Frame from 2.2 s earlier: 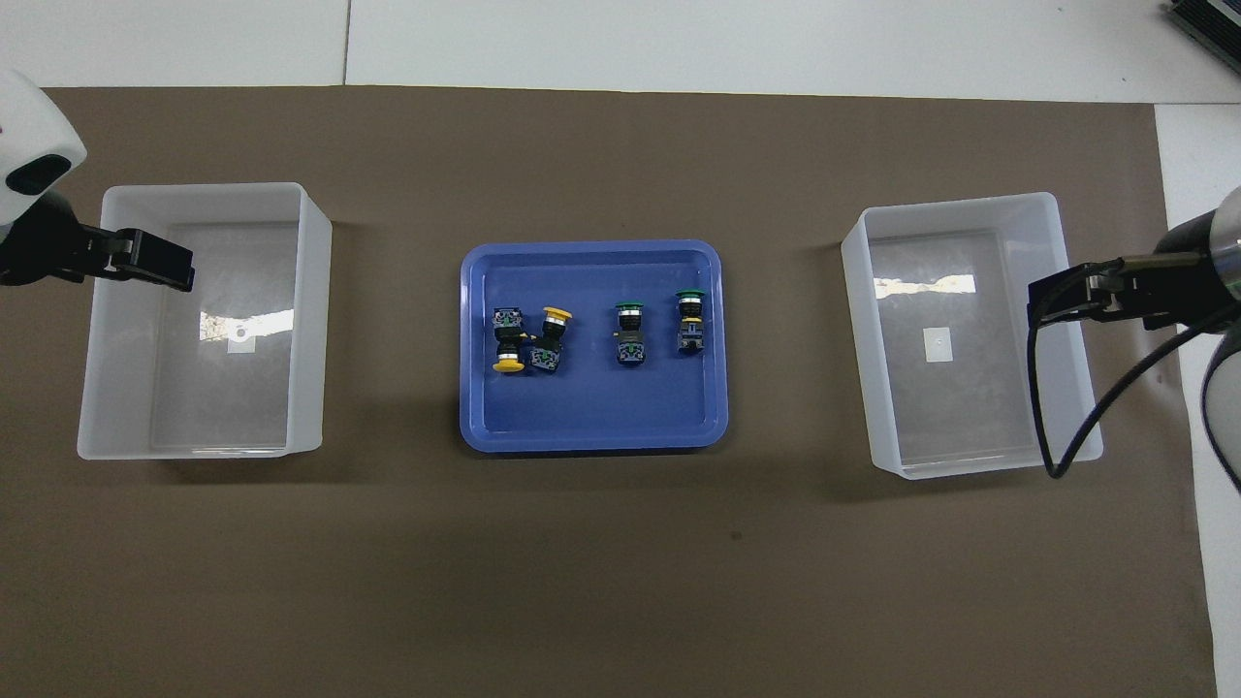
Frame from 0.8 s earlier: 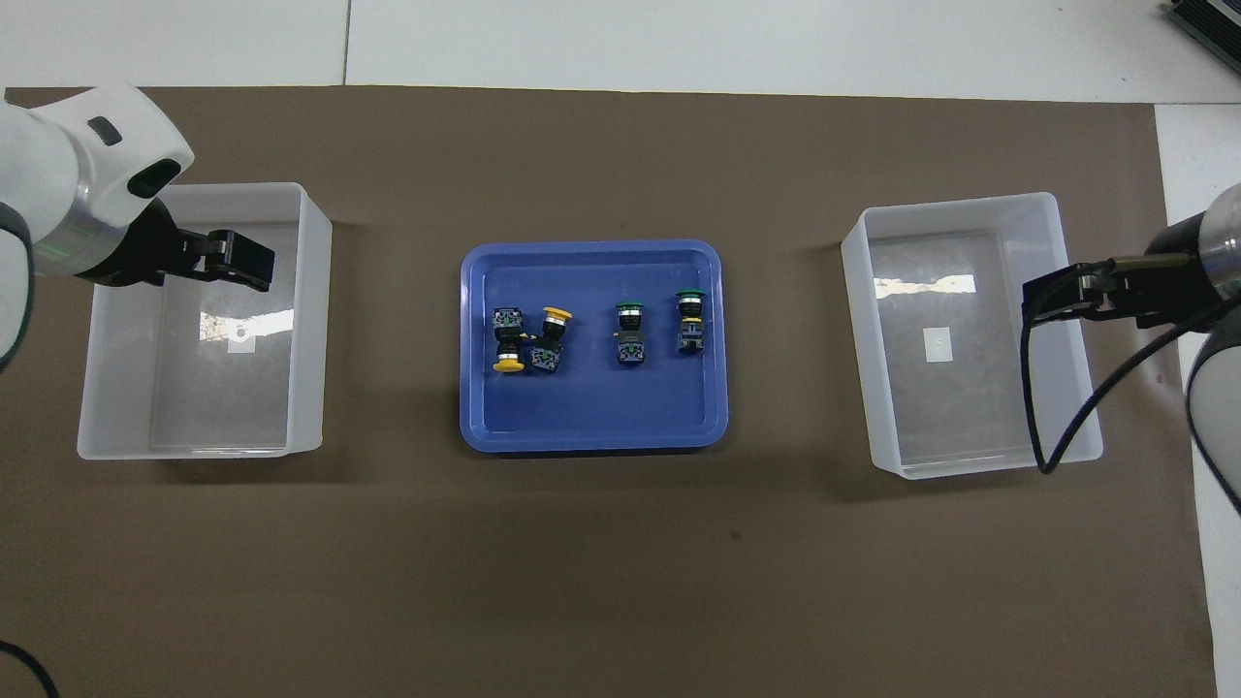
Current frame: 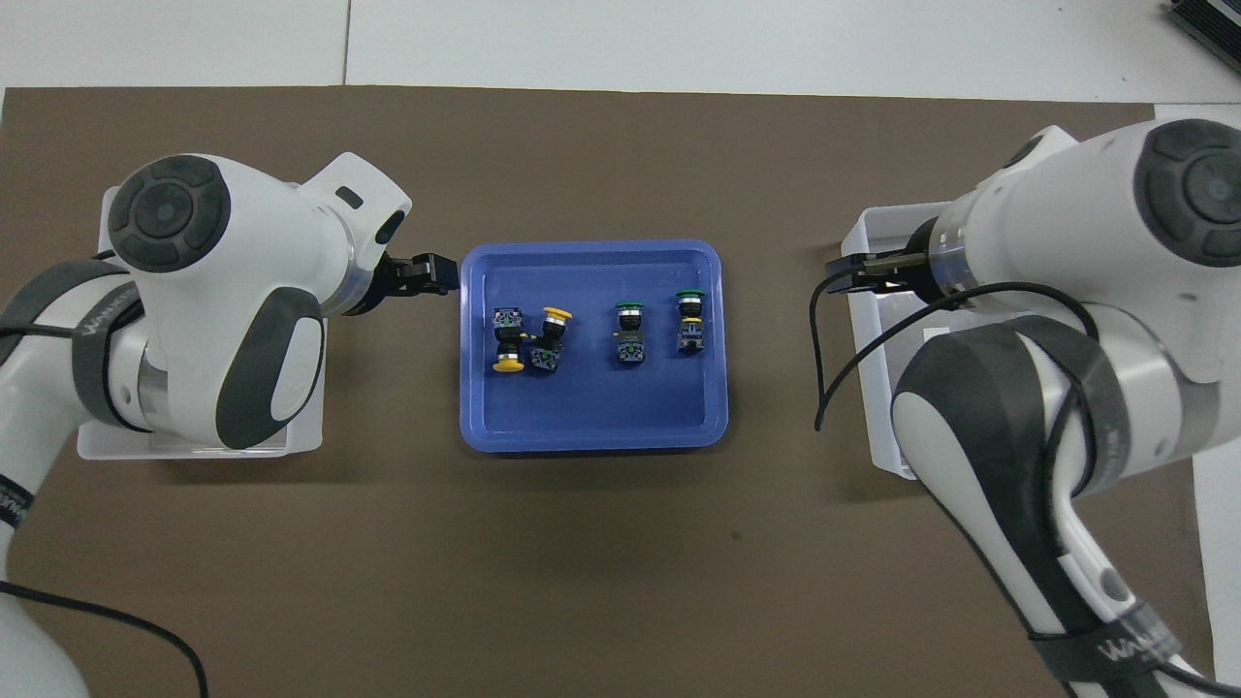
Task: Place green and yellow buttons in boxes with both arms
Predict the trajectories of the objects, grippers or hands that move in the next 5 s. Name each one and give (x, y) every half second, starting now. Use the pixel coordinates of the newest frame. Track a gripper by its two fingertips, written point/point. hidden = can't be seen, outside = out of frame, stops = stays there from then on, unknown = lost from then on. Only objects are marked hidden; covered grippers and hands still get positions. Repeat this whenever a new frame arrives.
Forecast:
yellow button: (508, 339) (508, 339) (508, 339) (508, 339) (510, 339) (512, 339) (512, 338) (502, 324) (429, 282) (297, 244) (189, 235)
green button: (690, 322) (690, 322) (690, 322) hidden hidden hidden (770, 273) (836, 277) (940, 289) (971, 299) (958, 300)
robot's left gripper: (435, 281)/(356, 291) (534, 301)/(464, 312) (547, 302)/(480, 313) (544, 313)/(478, 323) (545, 329)/(487, 337) (532, 335)/(502, 339) (532, 335)/(501, 339) (524, 325)/(493, 330) (473, 279)/(439, 286) (277, 229)/(240, 235) (221, 238)/(184, 242)
robot's right gripper: (932, 276)/(847, 281) (803, 281)/(729, 287) (746, 287)/(681, 293) (717, 306)/(659, 311) (707, 314)/(659, 319) (697, 326)/(671, 328) (725, 300)/(700, 301) (836, 278)/(809, 279) (984, 290)/(957, 296) (980, 310)/(955, 315) (968, 303)/(944, 306)

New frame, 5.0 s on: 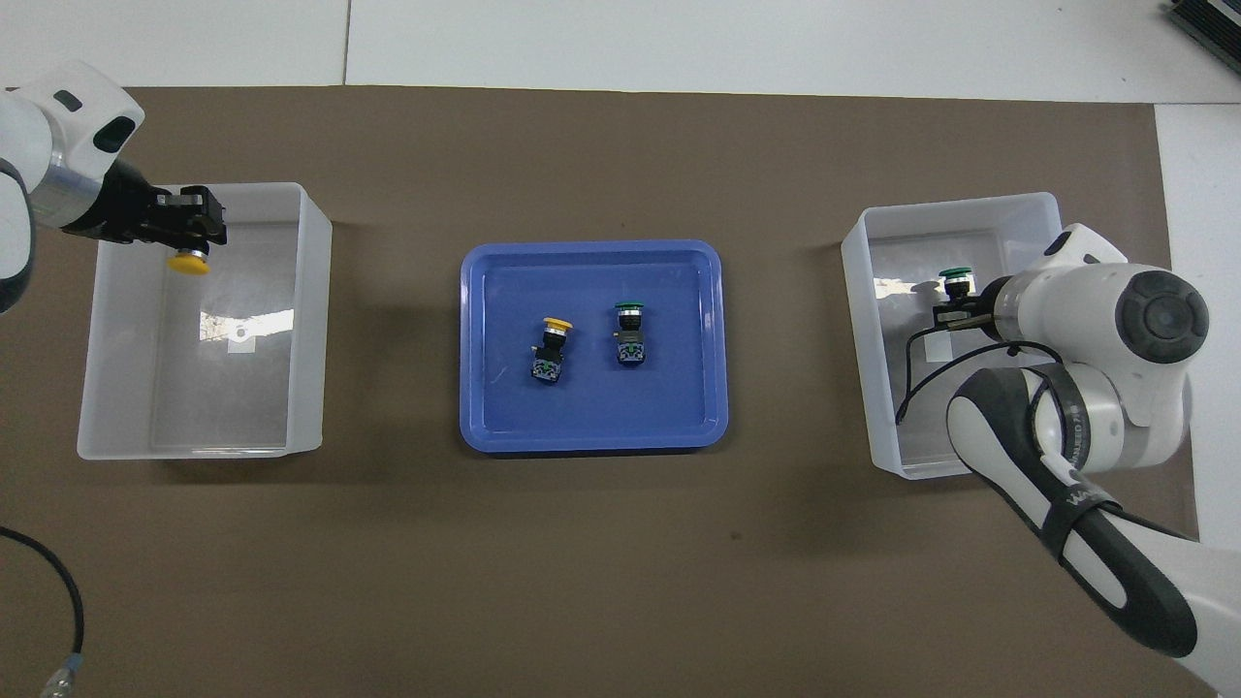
yellow button: (188, 235) (218, 252) (254, 269) (261, 273) (270, 277) (273, 279) (273, 279) hidden hidden (273, 279) (273, 279)
robot's left gripper: (219, 237)/(183, 241) (261, 266)/(228, 269) (275, 267)/(243, 270) (277, 267)/(241, 271) (280, 261)/(231, 265) (266, 210)/(211, 211) (389, 219)/(334, 219) (467, 240)/(416, 242) (526, 285)/(477, 288) (533, 301)/(487, 307) (541, 309)/(497, 315)
robot's right gripper: (968, 303)/(945, 306) (974, 299)/(949, 302) (1033, 260)/(958, 269) (1035, 264)/(953, 272) (945, 292)/(867, 288) (815, 300)/(739, 295) (745, 294)/(673, 289) (697, 302)/(629, 302) (678, 308)/(611, 308) (677, 318)/(611, 318) (665, 318)/(639, 317)

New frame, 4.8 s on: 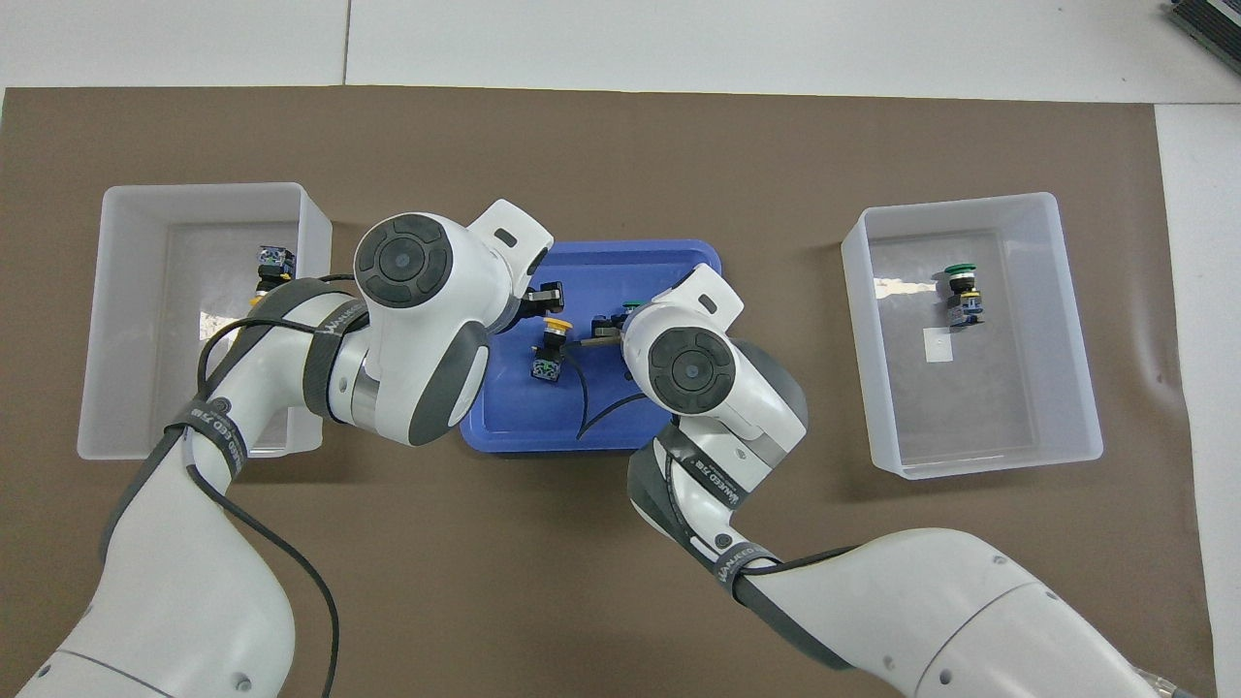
green button: (634, 334) hidden (756, 295) (824, 296) (910, 297) (937, 291) (933, 297) (923, 307) stops
robot's left gripper: (540, 305)/(495, 311) (547, 319)/(504, 324) (581, 342)/(537, 345) (589, 353)/(544, 355) (584, 360)/(540, 360) (583, 375)/(542, 374) (586, 368)/(547, 367) (593, 353)/(532, 353) (588, 351)/(525, 351) (586, 351)/(528, 352) (578, 352)/(538, 353)
robot's right gripper: (666, 320)/(623, 320) (701, 301)/(676, 300) (786, 287)/(759, 284) (880, 287)/(851, 286) (944, 284)/(916, 287) (943, 278)/(917, 281) (927, 290)/(902, 294) (925, 295)/(902, 299) (956, 281)/(893, 290) (1008, 264)/(931, 274) (1040, 262)/(955, 270)

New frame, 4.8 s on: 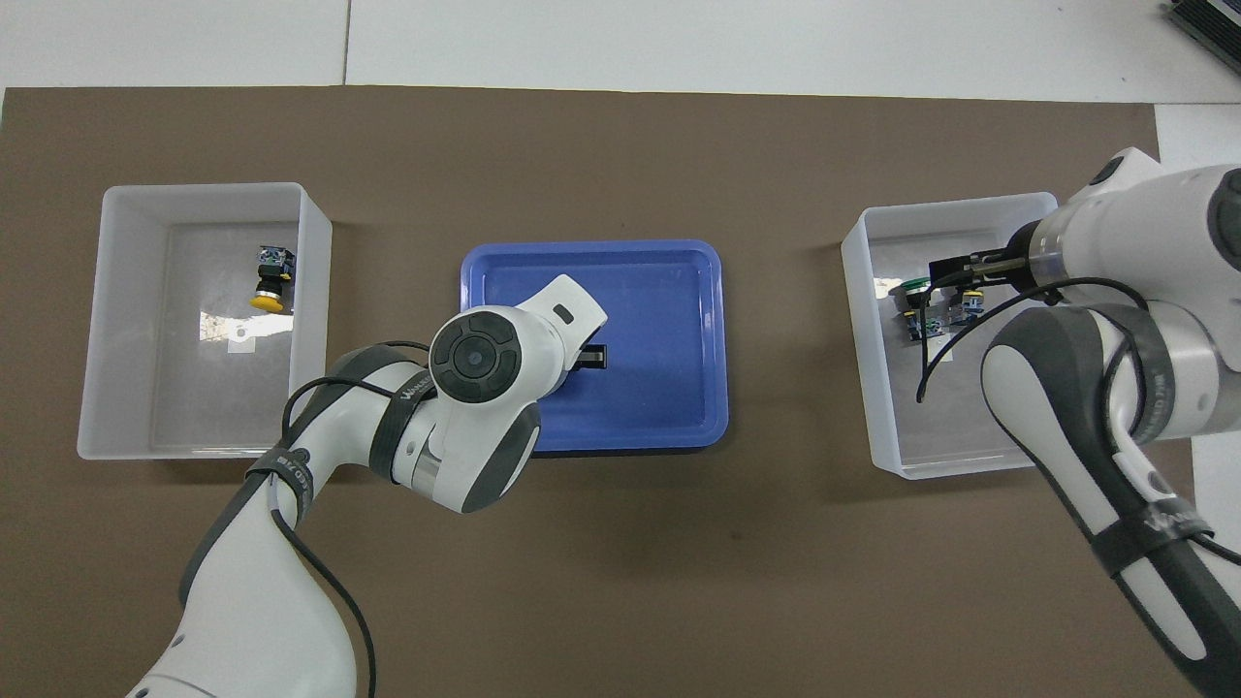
yellow button: hidden hidden hidden (498, 281) (344, 238) (223, 230) (178, 237) (183, 261) (194, 282) (204, 291) (204, 291)
robot's left gripper: (582, 352)/(534, 352) (573, 352)/(544, 352) (555, 324)/(526, 325) (485, 264)/(456, 270) (330, 218)/(297, 224) (221, 221)/(188, 226) (170, 242)/(137, 246) (186, 270)/(155, 273) (208, 267)/(143, 273) (219, 252)/(148, 256) (257, 235)/(176, 235)
robot's right gripper: (1026, 265)/(945, 273) (1061, 242)/(971, 250) (1058, 235)/(967, 244) (1070, 226)/(976, 234) (1098, 279)/(997, 281) (1135, 311)/(1029, 311) (1128, 324)/(1025, 322) (1129, 329)/(1025, 327) (1143, 328)/(1038, 324) (1134, 322)/(1029, 321) (1129, 322)/(1025, 321)

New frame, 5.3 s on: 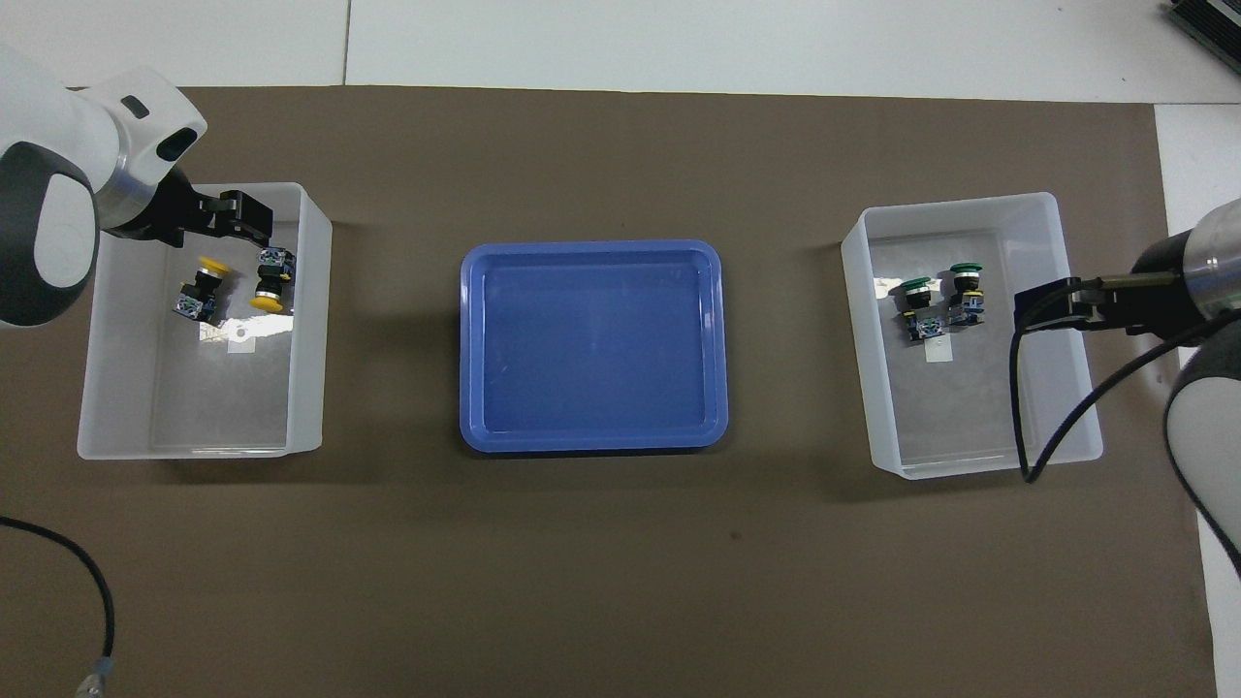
robot's left gripper: (265, 241)/(179, 239) (240, 256)/(138, 251) (230, 273)/(128, 266) (231, 271)/(130, 264) (233, 272)/(131, 265) (227, 270)/(125, 264) stops

